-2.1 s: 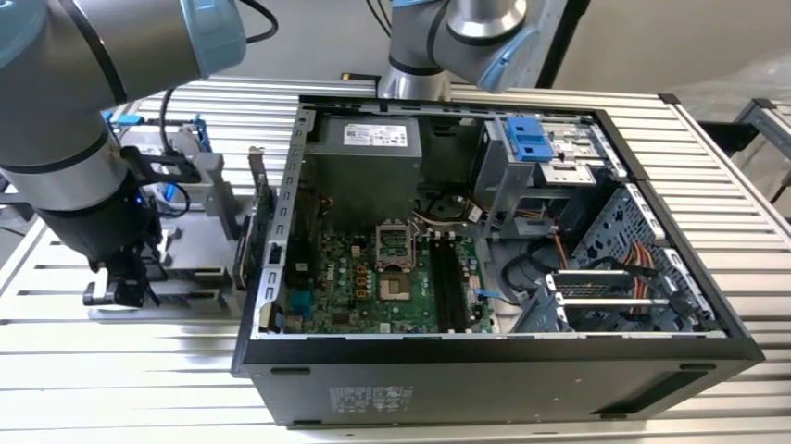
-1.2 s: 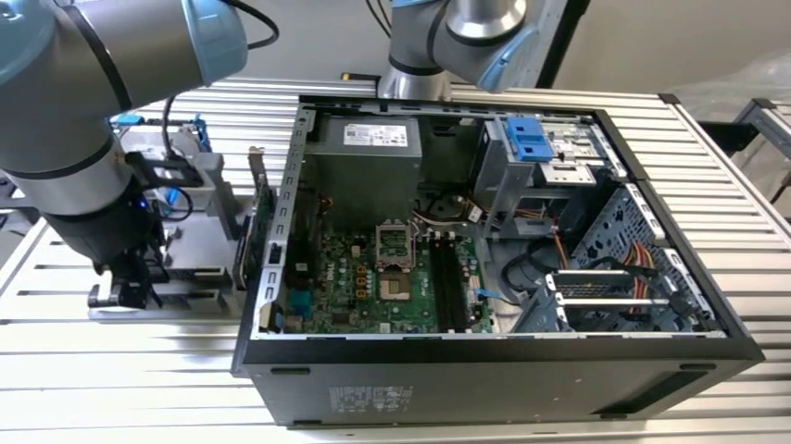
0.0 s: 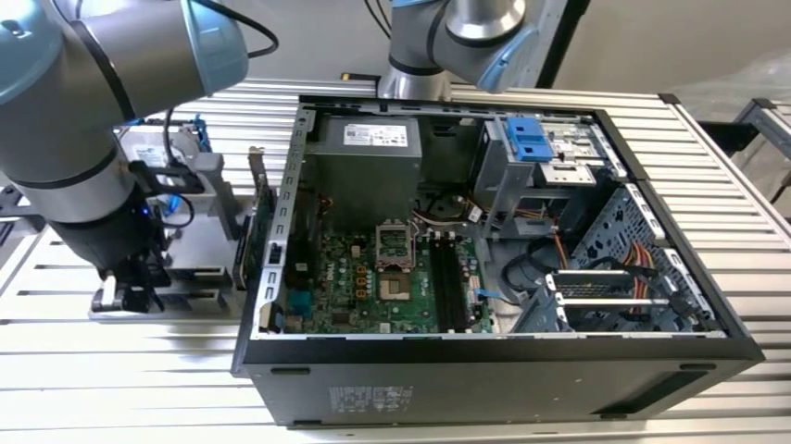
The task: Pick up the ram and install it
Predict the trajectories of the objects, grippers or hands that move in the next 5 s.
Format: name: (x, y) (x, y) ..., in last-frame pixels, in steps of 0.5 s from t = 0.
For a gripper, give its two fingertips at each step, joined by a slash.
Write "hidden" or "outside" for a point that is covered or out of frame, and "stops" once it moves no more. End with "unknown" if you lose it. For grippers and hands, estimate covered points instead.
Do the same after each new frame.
gripper: (157, 299)/(157, 299) (158, 300)/(158, 300) (158, 300)/(158, 300) (158, 300)/(158, 300) (162, 265)/(146, 328) (158, 300)/(158, 300) stops

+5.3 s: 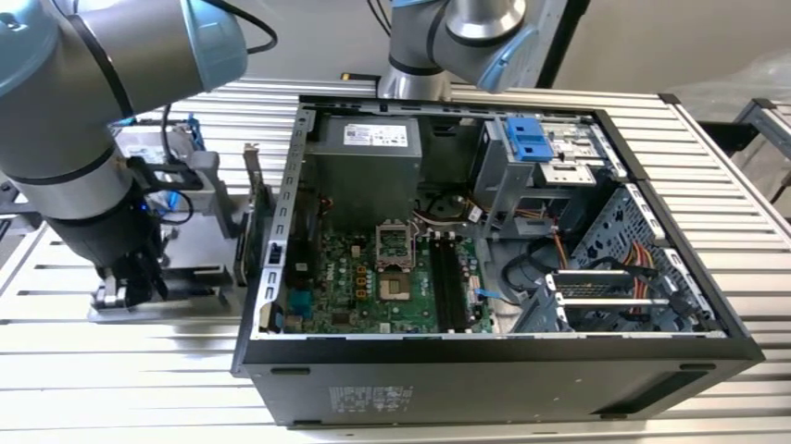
RAM stick: (156, 296) (155, 294) (153, 292) (152, 290) (151, 289) (150, 288) (148, 286) (148, 285) stops
gripper: (156, 297)/(156, 297) (154, 295)/(154, 295) (153, 293)/(153, 293) (152, 291)/(152, 291) (151, 290)/(151, 290) (150, 288)/(150, 288) (149, 287)/(149, 287) (149, 285)/(149, 285) (148, 283)/(148, 283) stops

